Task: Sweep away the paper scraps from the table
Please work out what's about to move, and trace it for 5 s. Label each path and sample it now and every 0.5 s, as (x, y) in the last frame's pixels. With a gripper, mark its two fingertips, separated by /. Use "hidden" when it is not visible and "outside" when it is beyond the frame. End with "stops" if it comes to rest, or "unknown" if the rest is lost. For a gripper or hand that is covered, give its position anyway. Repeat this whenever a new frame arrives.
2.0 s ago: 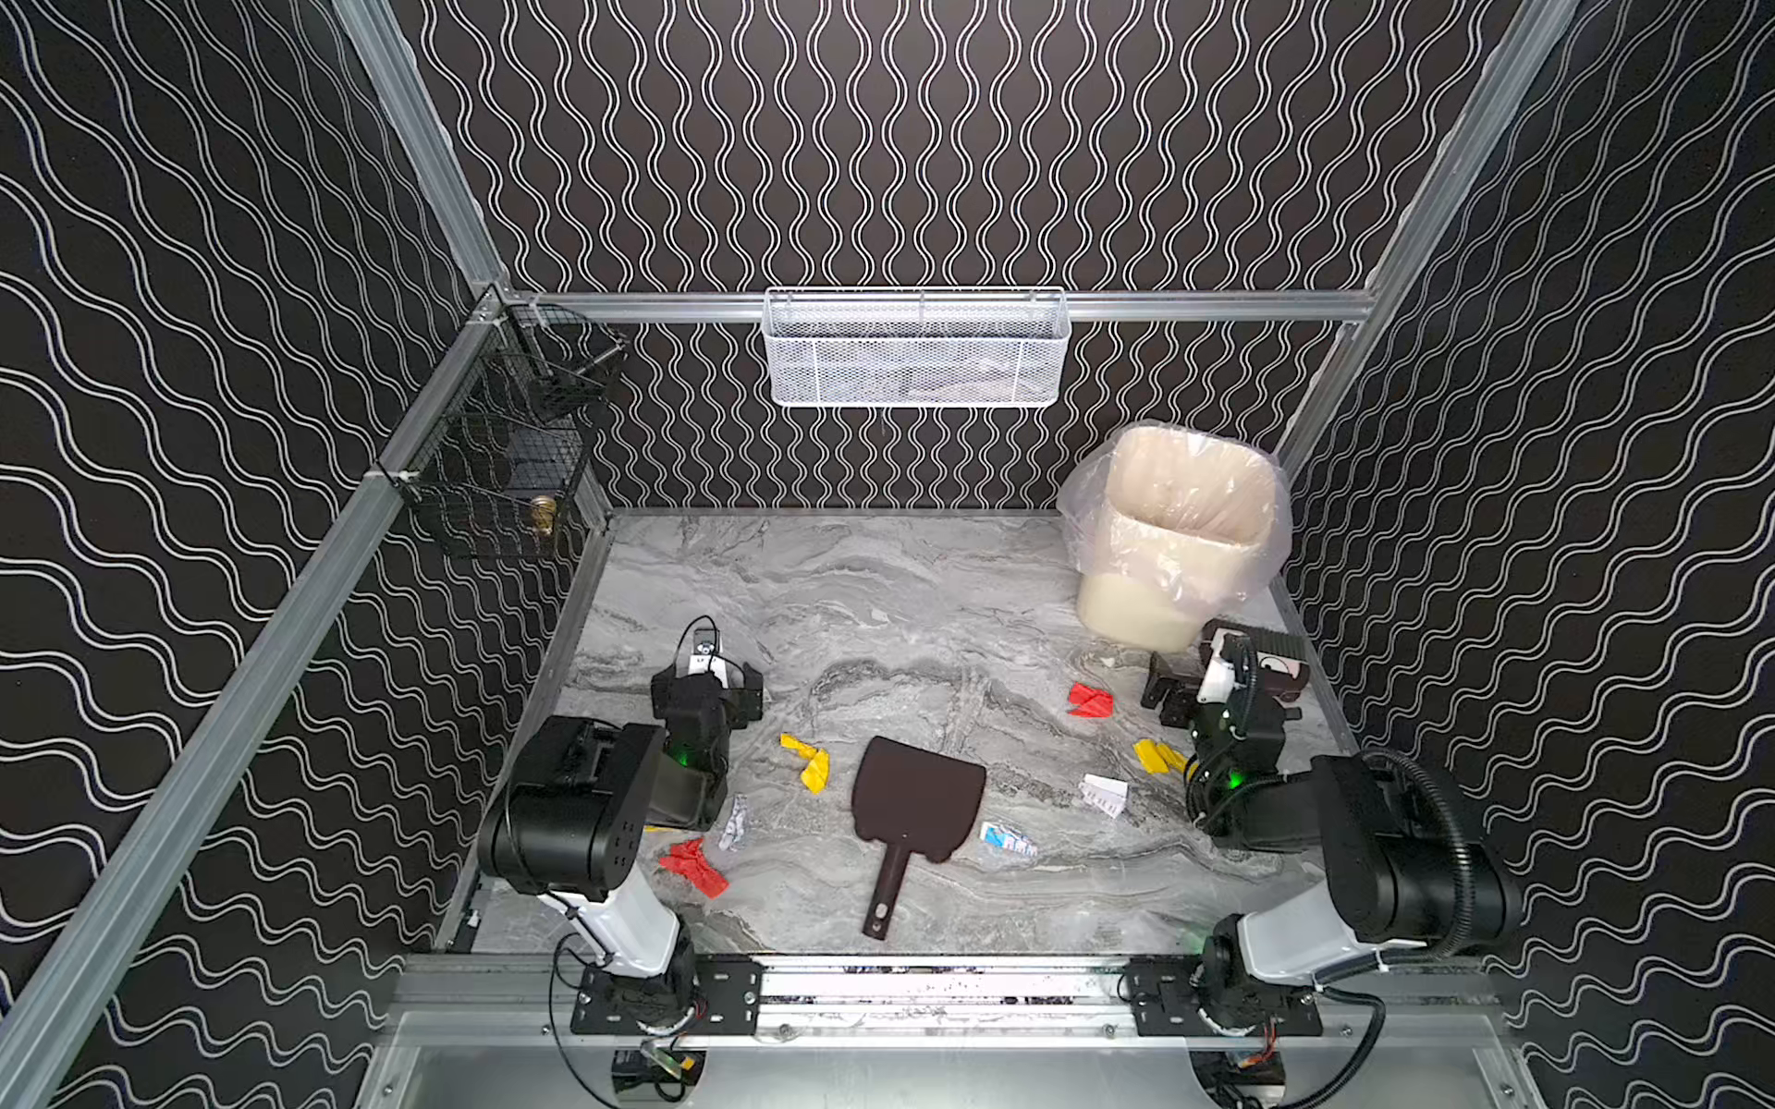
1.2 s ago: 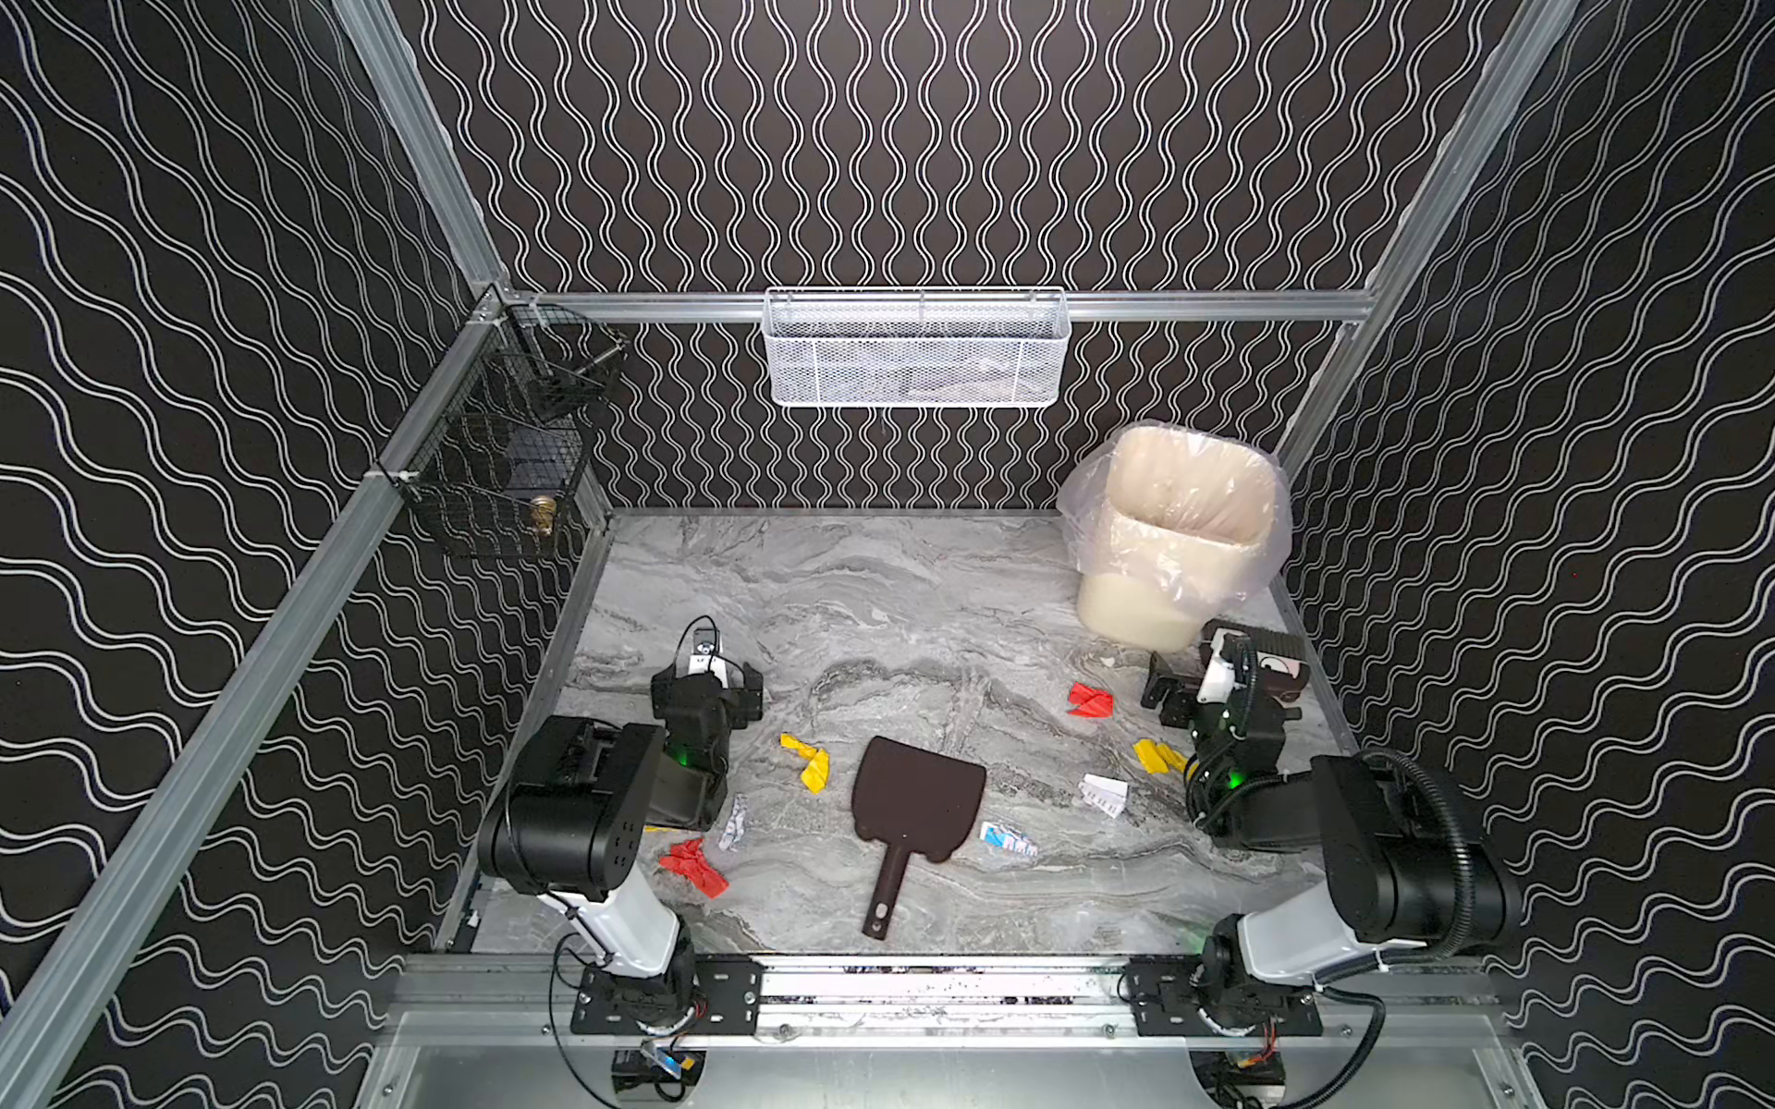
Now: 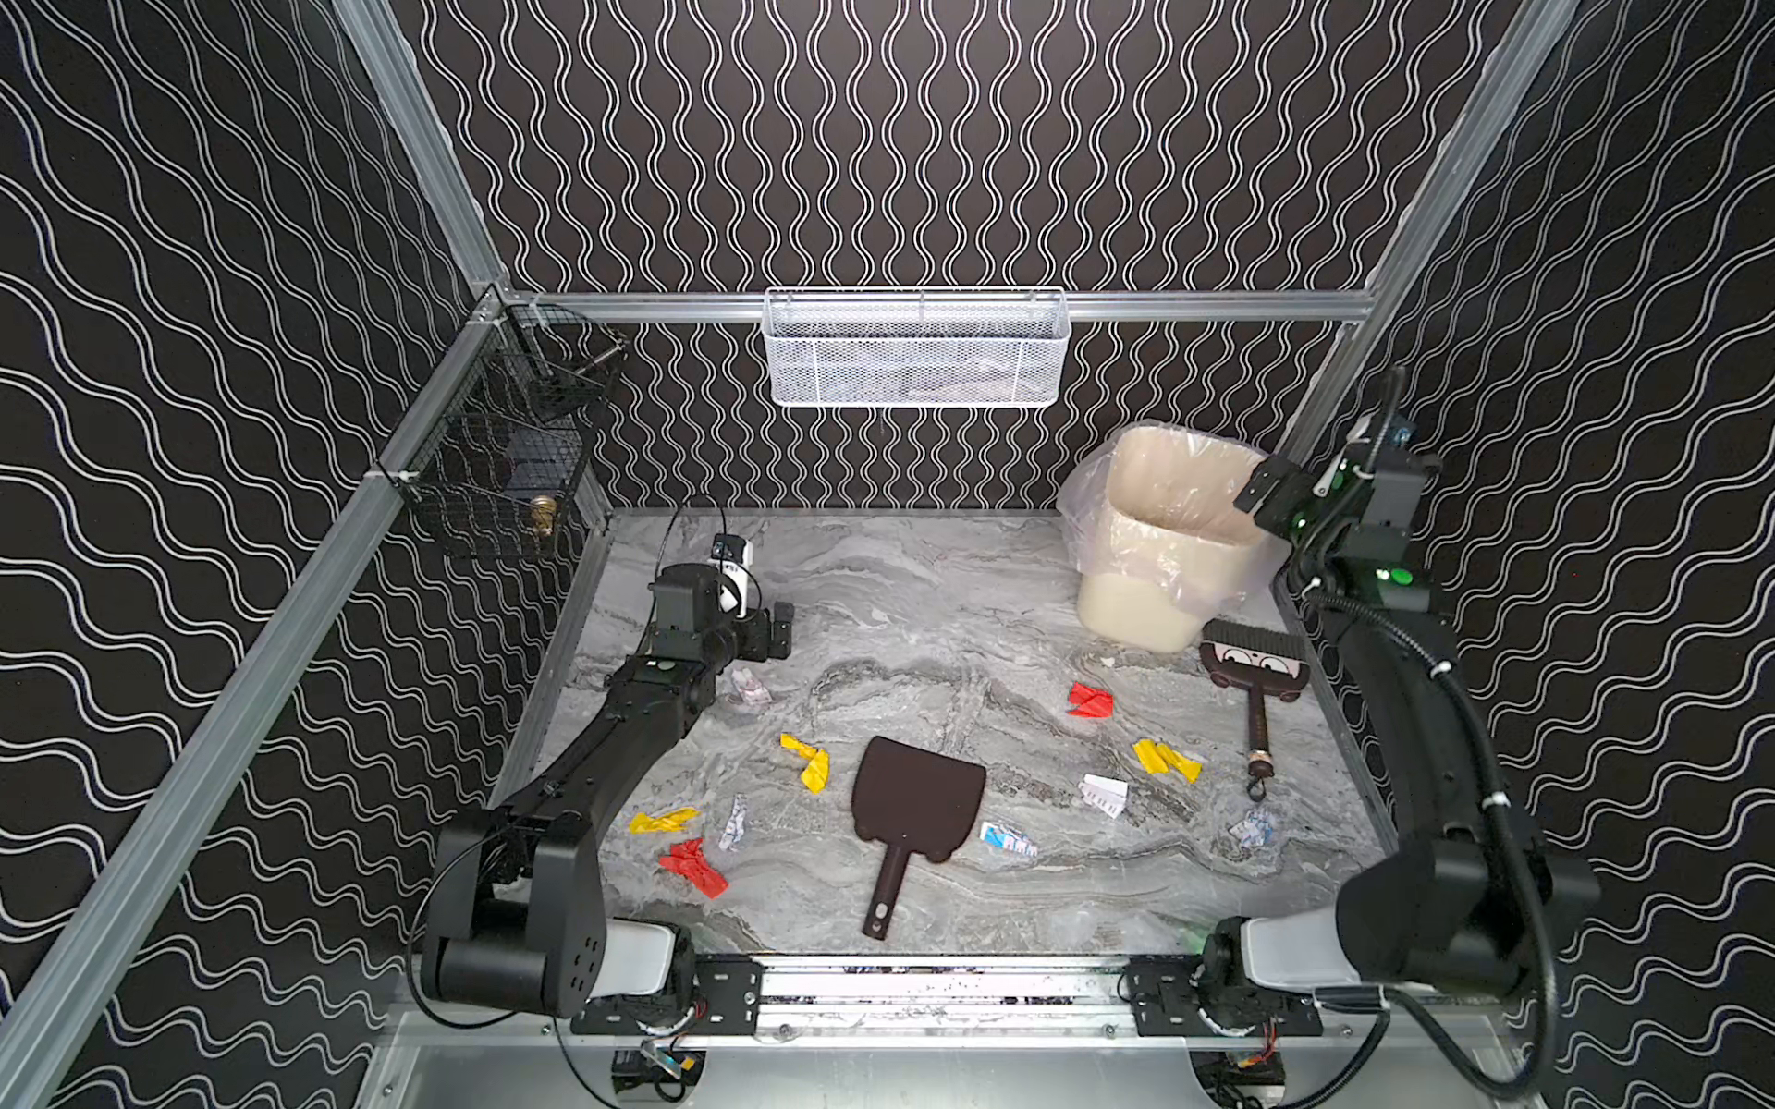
cream bin with plastic liner: (1176, 535) (1176, 535) (1176, 535) (1163, 533) (1110, 539) (1028, 561) (953, 582) (917, 592) stops
robot's left gripper: (726, 601)/(792, 610) (737, 607)/(802, 616) (744, 617)/(807, 627) (745, 620)/(808, 631) (734, 628)/(798, 640) (709, 637)/(778, 648) (696, 646)/(767, 655) (693, 658)/(765, 666) (693, 661)/(765, 669) (695, 666)/(766, 674) (711, 680)/(779, 687)
robot's right gripper: (1273, 466)/(1350, 498) (1286, 459)/(1337, 490) (1260, 486)/(1294, 506) (1238, 500)/(1263, 511) (1186, 499)/(1208, 505) (1096, 512)/(1116, 514) (1009, 531)/(1027, 529) (976, 535)/(994, 532) (967, 540)/(993, 536) (1049, 495)/(1101, 500) (1227, 607)/(1280, 643)

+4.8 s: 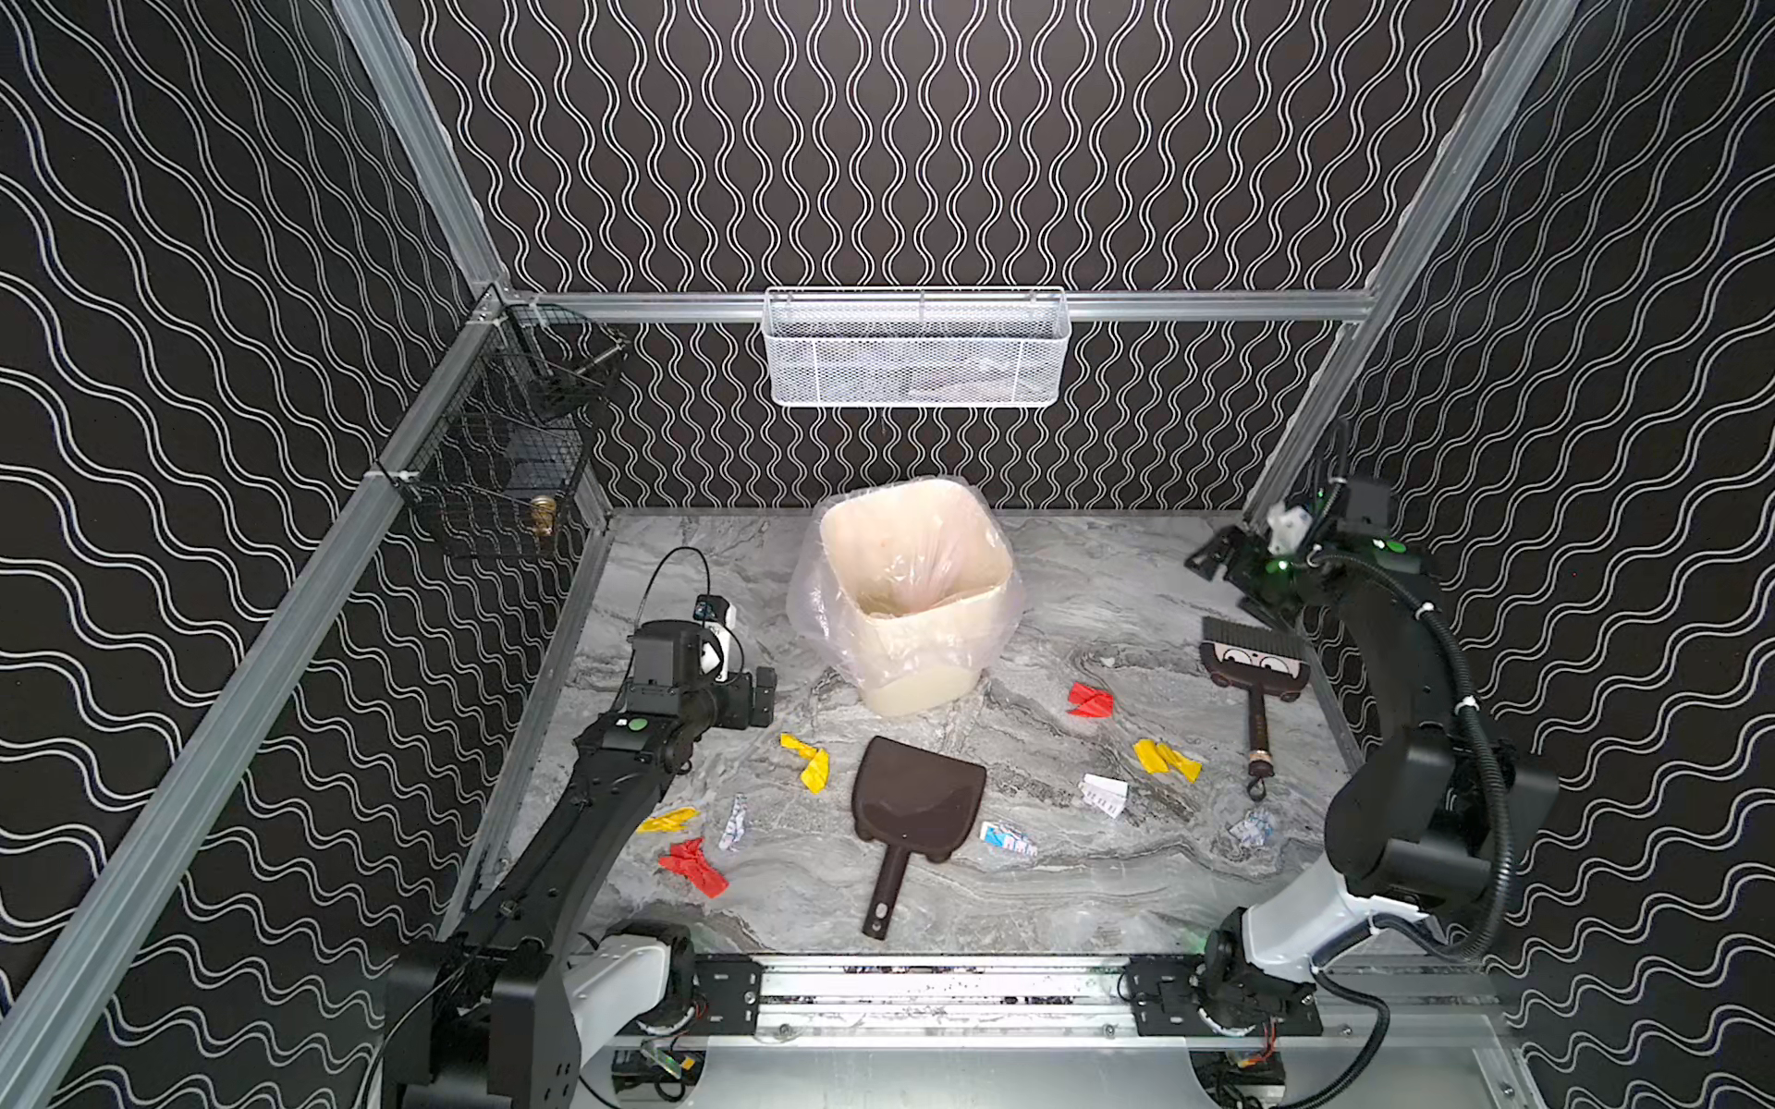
brown hand brush: (1254, 688) (1254, 688) (1254, 688) (1254, 688) (1247, 679) (1242, 644) (1219, 539) (1088, 440) (986, 427) (923, 441) (893, 441)
robot's left gripper: (706, 673)/(775, 680) (715, 684)/(782, 691) (717, 687)/(784, 694) (718, 687)/(785, 693) (715, 688)/(783, 695) (708, 671)/(777, 676) (697, 564)/(772, 567) (798, 474)/(864, 489) (861, 441)/(910, 446) (875, 432)/(912, 432) (893, 432)/(899, 431)
robot's right gripper: (1194, 560)/(1246, 592) (1235, 665)/(1283, 697) (1237, 702)/(1280, 722) (1248, 712)/(1273, 722) (1242, 703)/(1249, 705) (1226, 679)/(1237, 683) (1215, 566)/(1226, 569) (1091, 458)/(1103, 457) (985, 467)/(996, 464) (931, 489)/(942, 485) (915, 488)/(925, 482)

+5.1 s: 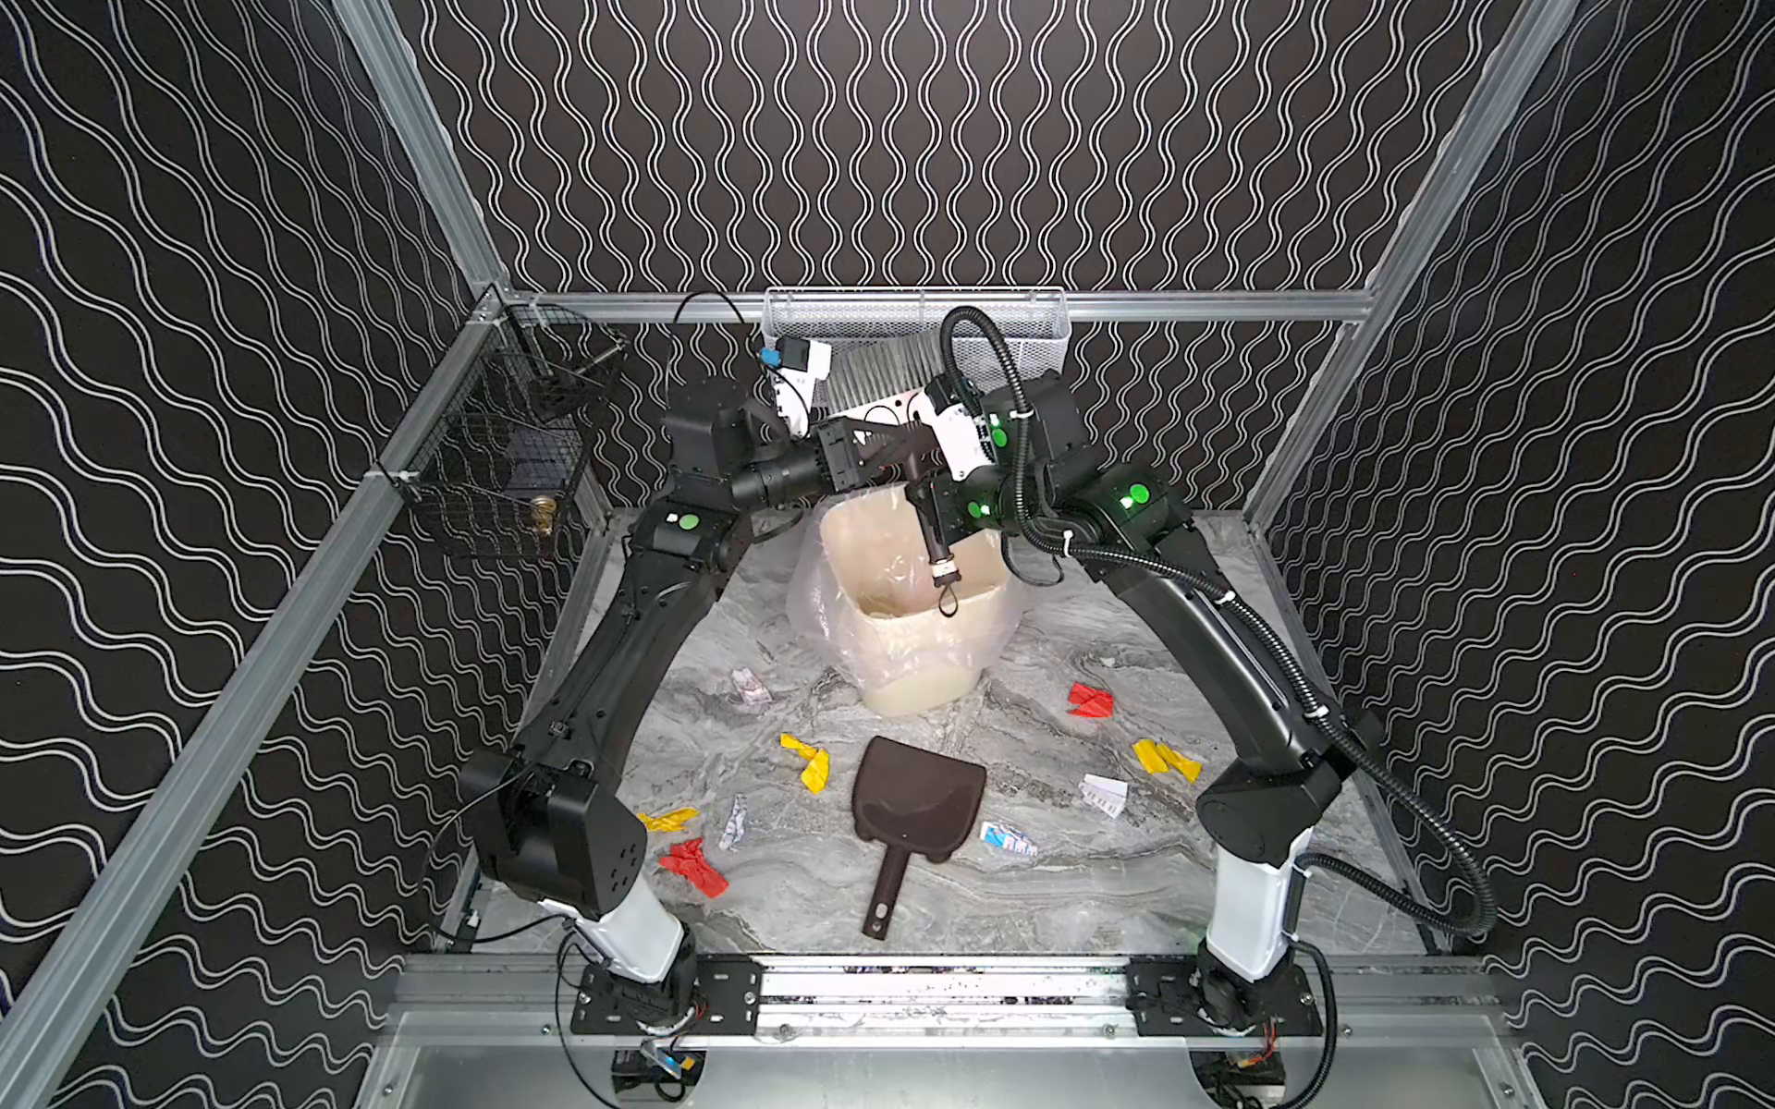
brown hand brush: (890, 441) (846, 380) (838, 349) (857, 338) (859, 340) (859, 343) (858, 349) (862, 357) (882, 372) (937, 366) (1009, 377)
robot's left gripper: (890, 432)/(898, 431) (838, 392)/(845, 389) (831, 366)/(835, 362) (850, 365)/(853, 361) (857, 368)/(860, 364) (855, 372)/(857, 369) (854, 378)/(856, 374) (858, 399)/(867, 386) (843, 407)/(864, 388) (819, 453)/(855, 433) (802, 497)/(856, 489)
robot's right gripper: (913, 488)/(925, 482) (945, 490)/(985, 477) (963, 455)/(969, 447) (945, 442)/(945, 433) (945, 439)/(944, 433) (947, 434)/(946, 431) (946, 436)/(946, 433) (953, 435)/(953, 431) (981, 424)/(983, 422) (1034, 418)/(1036, 416) (1104, 427)/(1107, 428)

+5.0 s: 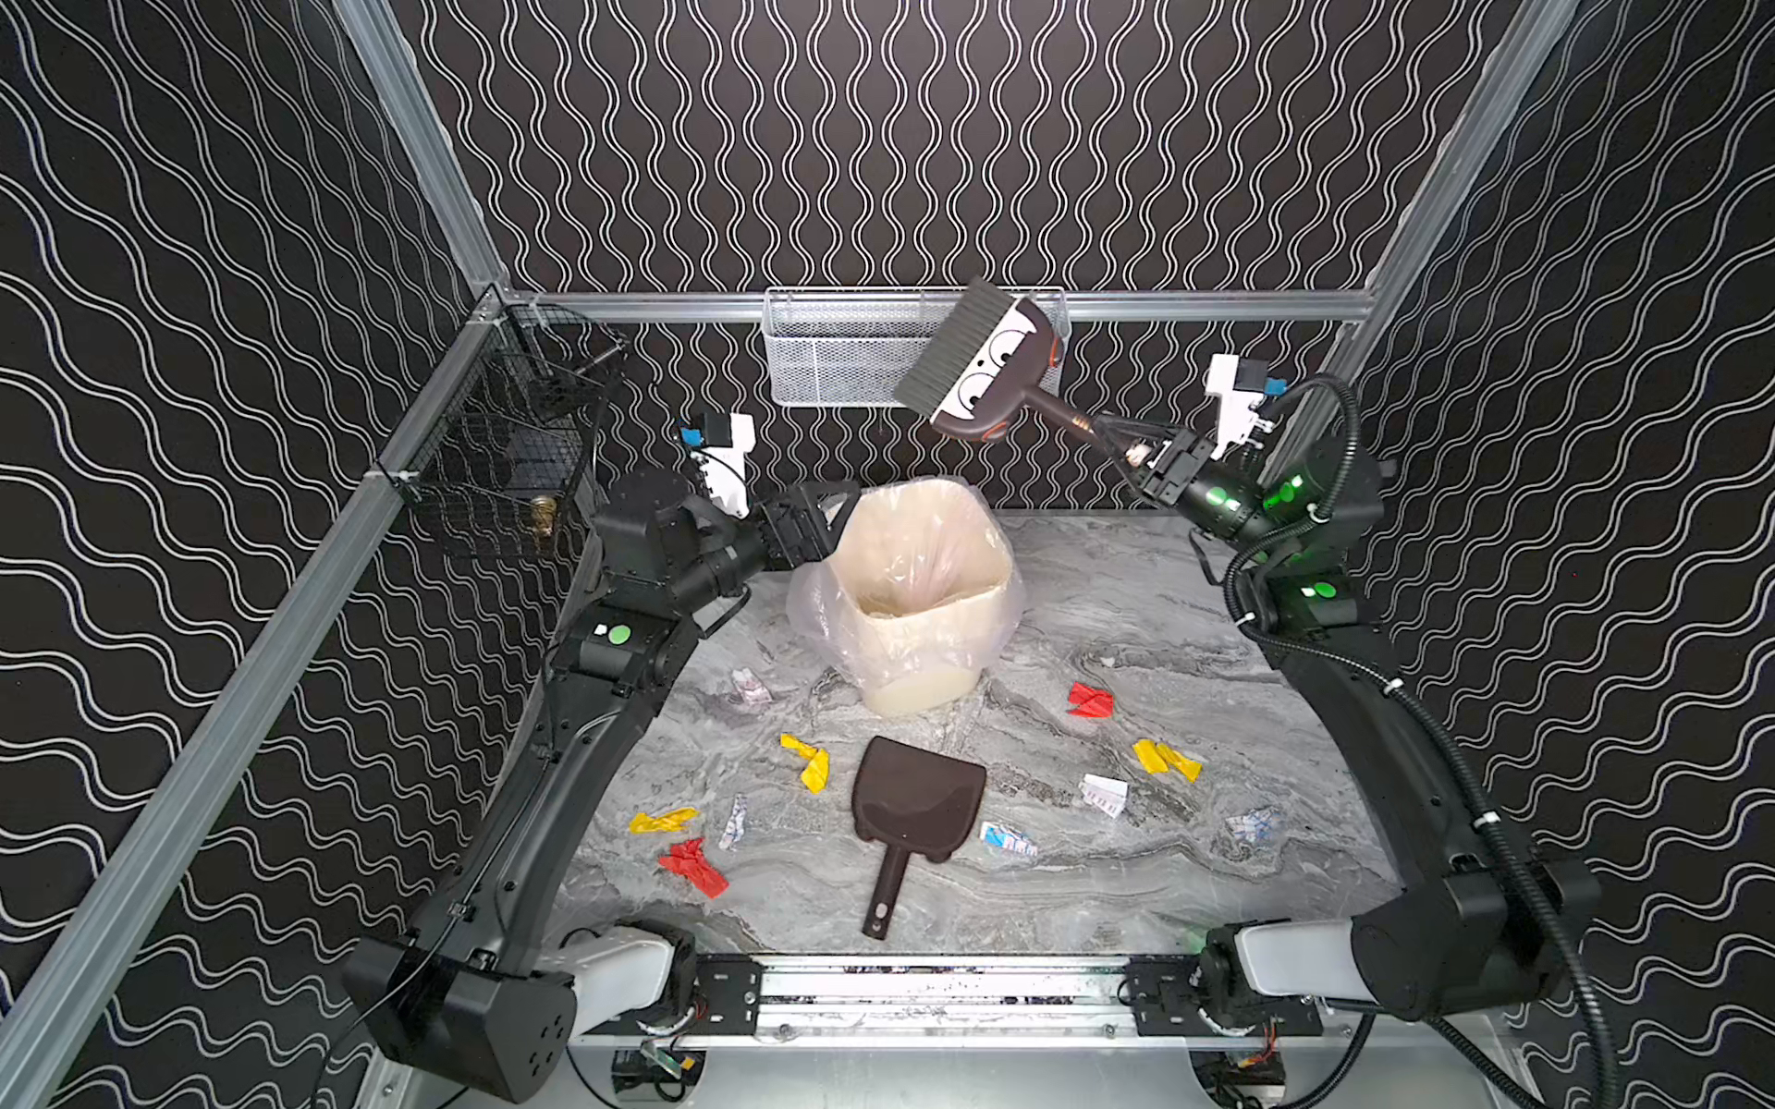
brown hand brush: (1009, 377) (1109, 445) (1178, 520) (1184, 569) (1185, 583) (1187, 585) (1184, 585) (1184, 585) (1180, 588) (1174, 597) (1143, 663)
robot's left gripper: (802, 497)/(856, 489) (812, 589)/(872, 588) (836, 698)/(900, 705) (834, 822)/(905, 846) (838, 876)/(898, 905) (864, 875)/(917, 903) (873, 876)/(916, 899) (878, 873)/(911, 891) (894, 871)/(912, 880) (884, 865)/(903, 875) (857, 878)/(875, 892)
robot's right gripper: (1104, 427)/(1107, 428) (1228, 454)/(1236, 460) (1254, 533)/(1265, 543) (1252, 567)/(1265, 579) (1249, 583)/(1262, 594) (1253, 584)/(1266, 596) (1251, 583)/(1264, 596) (1249, 581)/(1262, 594) (1246, 581)/(1258, 593) (1237, 591)/(1250, 603) (1189, 652)/(1208, 657)

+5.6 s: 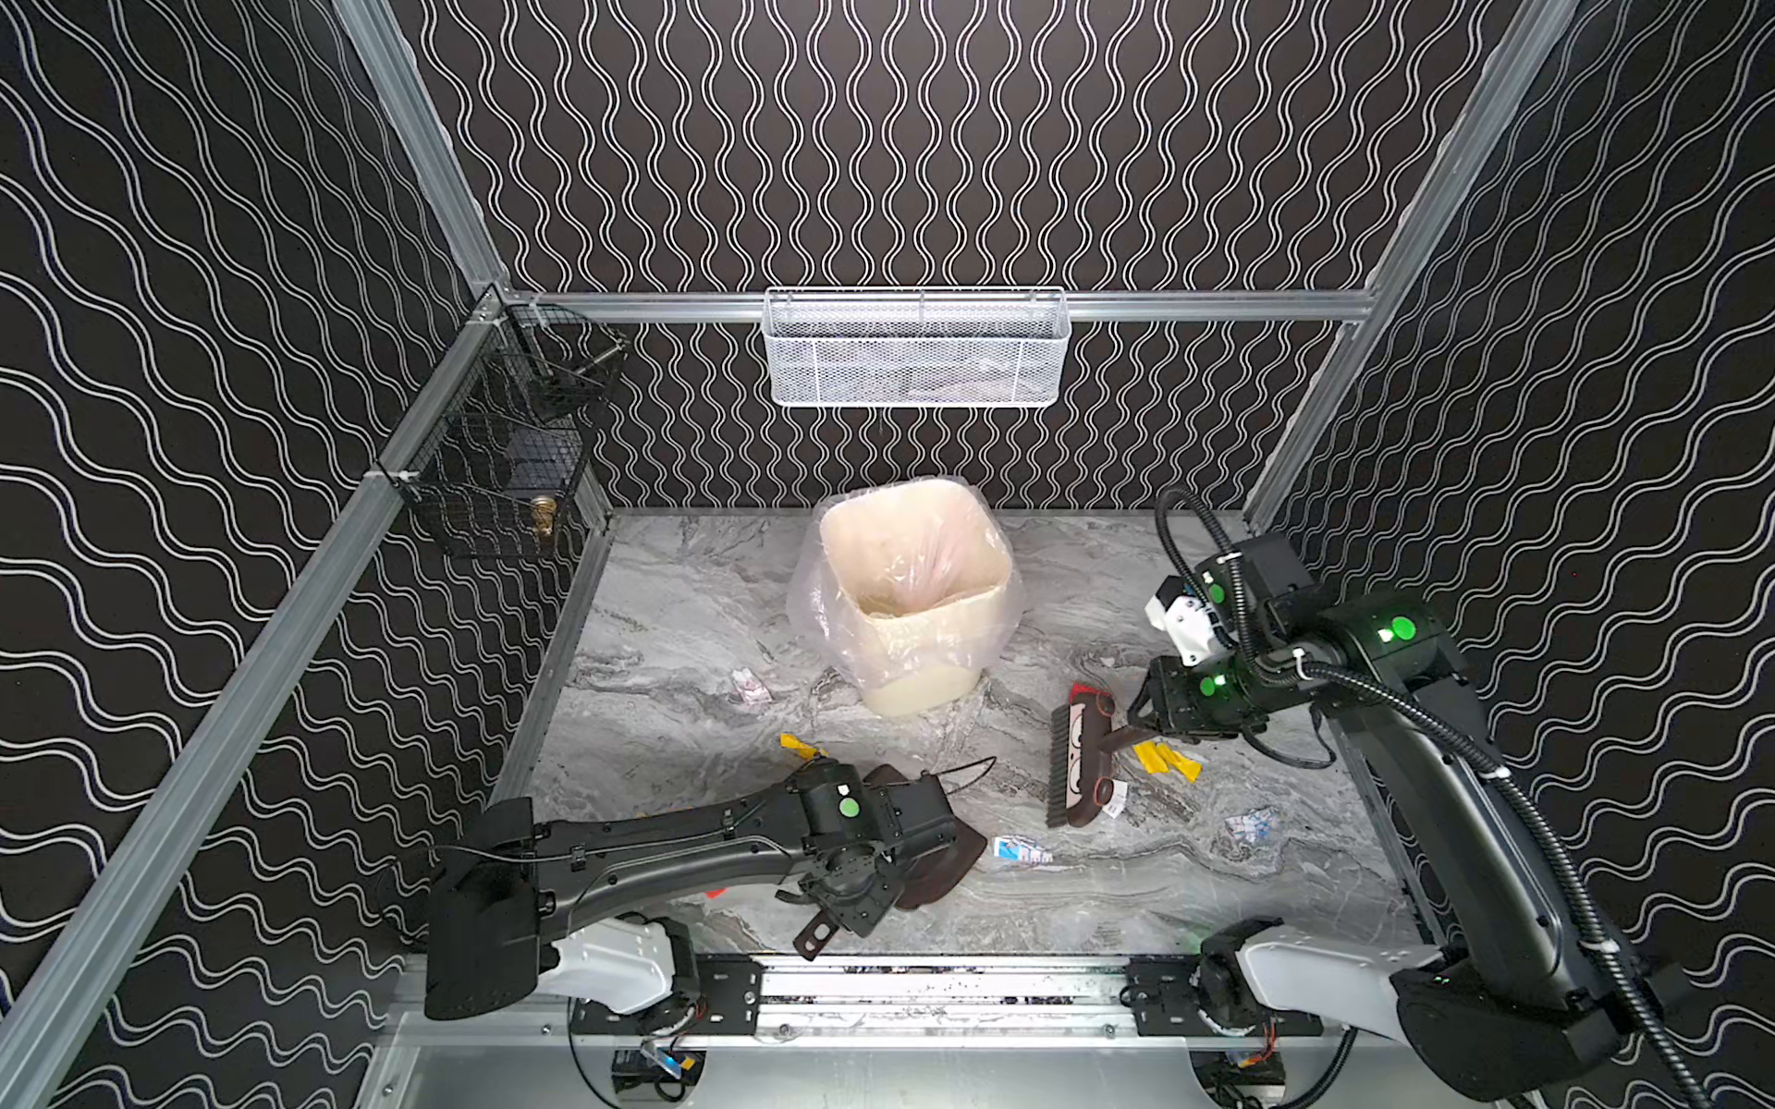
brown hand brush: (1101, 754) (1099, 780) (1111, 797) (1098, 809) (1048, 823) (1059, 813) (1057, 777) (1024, 780) (1072, 738) (1099, 701) (1126, 664)
brown dustpan: (899, 854) (908, 871) (920, 876) (936, 876) (946, 876) (953, 876) (962, 872) (969, 871) (963, 867) (930, 812) (897, 757)
blue and white paper scrap: (1021, 851) (1021, 851) (1021, 851) (1023, 851) hidden hidden (1018, 829) (989, 882) (975, 894) (954, 834) (933, 774)
robot's left gripper: (842, 896)/(859, 912) (843, 907)/(858, 925) (860, 907)/(874, 926) (875, 909)/(889, 927) (885, 912)/(898, 931) (891, 909)/(903, 929) (901, 904)/(912, 925) (906, 903)/(916, 924) (902, 902)/(913, 922) (891, 868)/(907, 886) (850, 827)/(872, 841)
robot's right gripper: (1127, 715)/(1146, 714) (1107, 742)/(1127, 739) (1108, 759)/(1128, 755) (1093, 770)/(1111, 763) (1043, 788)/(1060, 778) (1073, 770)/(1092, 762) (1065, 722)/(1085, 715) (1028, 756)/(1045, 748) (1094, 702)/(1113, 699) (1165, 650)/(1185, 652) (1174, 634)/(1193, 638)

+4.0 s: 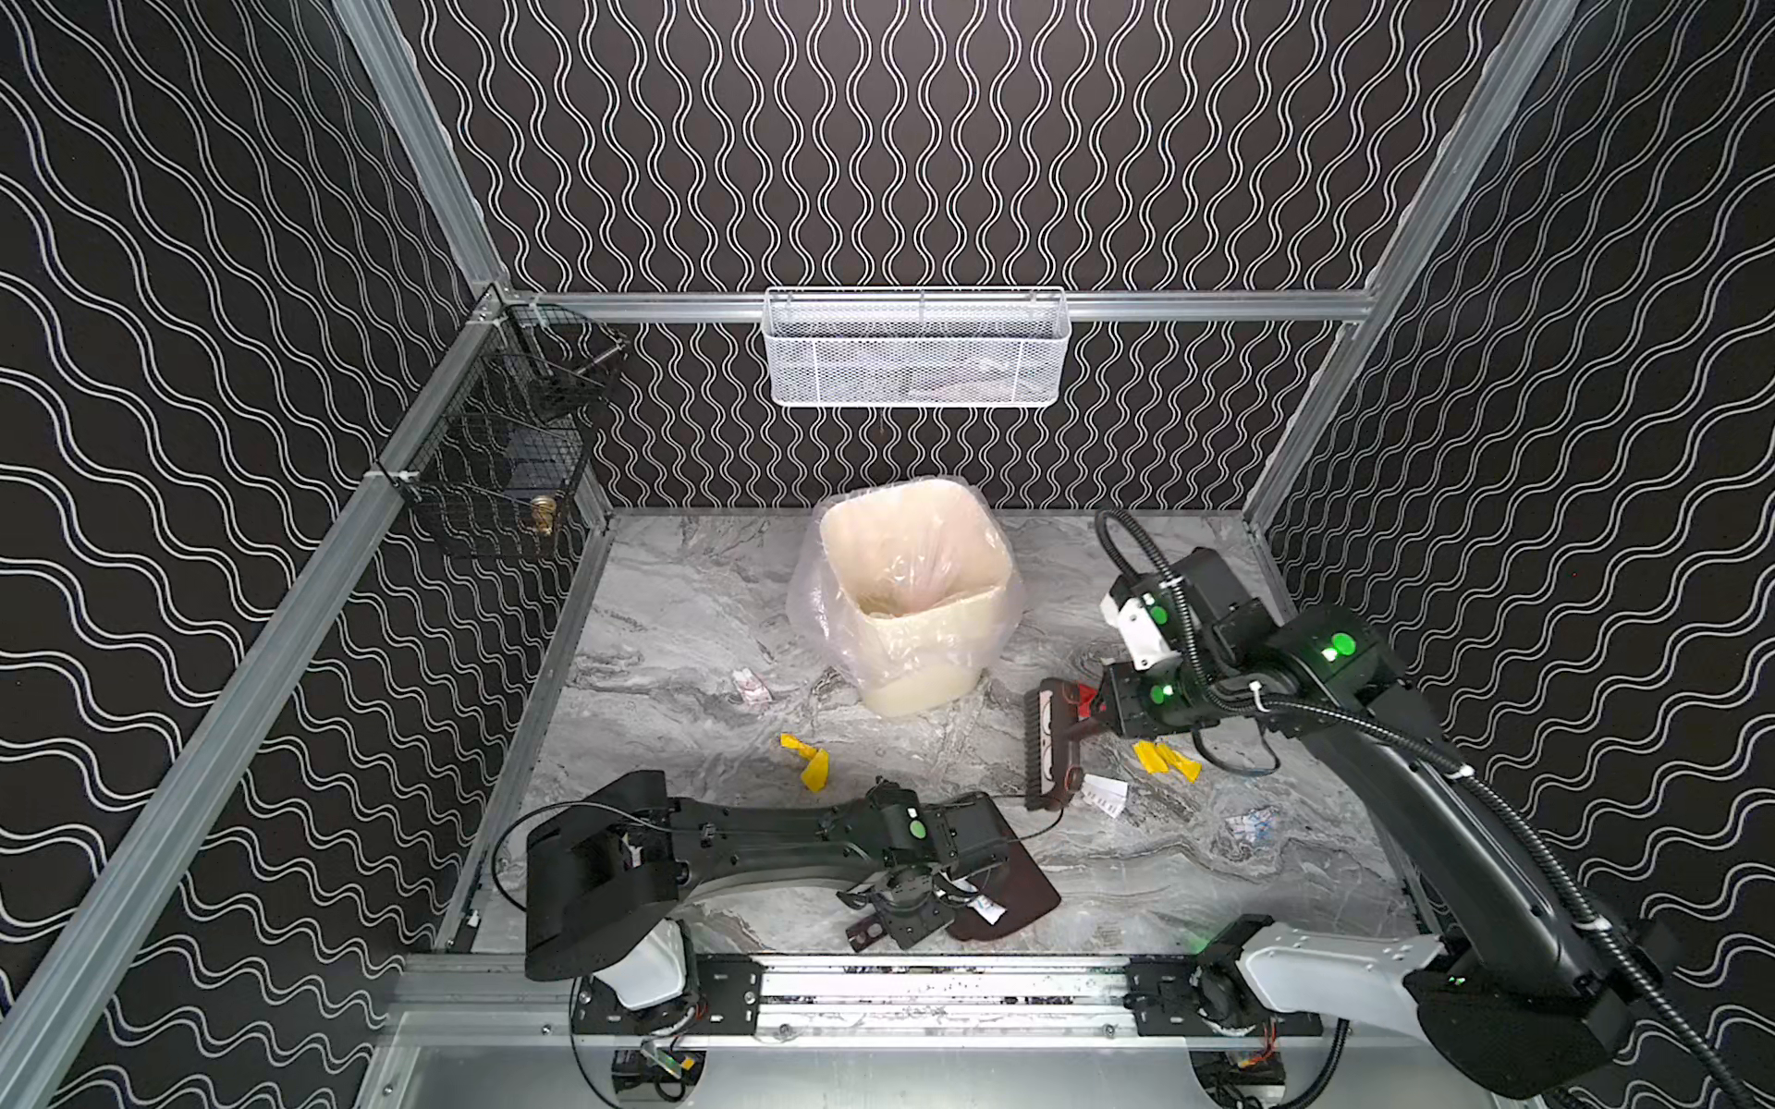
brown hand brush: (1071, 740) (1097, 704) (1124, 667) (1129, 645) (1124, 641) (1121, 638) (1115, 647) (1115, 658) stops
brown dustpan: (965, 871) (932, 816) (899, 761) (836, 697) (800, 623) (803, 570) (814, 547) (833, 525) (847, 505) (859, 509) (861, 499)
blue and white paper scrap: (976, 898) (955, 838) (935, 778) (878, 706) (825, 621) (828, 574) (836, 557) (854, 549) hidden hidden hidden
robot's left gripper: (902, 903)/(913, 923) (894, 870)/(910, 888) (853, 832)/(874, 845) (797, 772)/(823, 779) (767, 680)/(792, 682) (765, 623)/(788, 627) (765, 593)/(788, 601) (782, 568)/(802, 580) (808, 553)/(821, 570) stops
robot's right gripper: (1090, 707)/(1110, 704) (1162, 650)/(1182, 652) (1174, 635)/(1192, 639) (1178, 618)/(1196, 622) (1175, 614)/(1193, 618) (1175, 610)/(1193, 613) (1168, 620)/(1185, 623) (1168, 630)/(1185, 634) stops

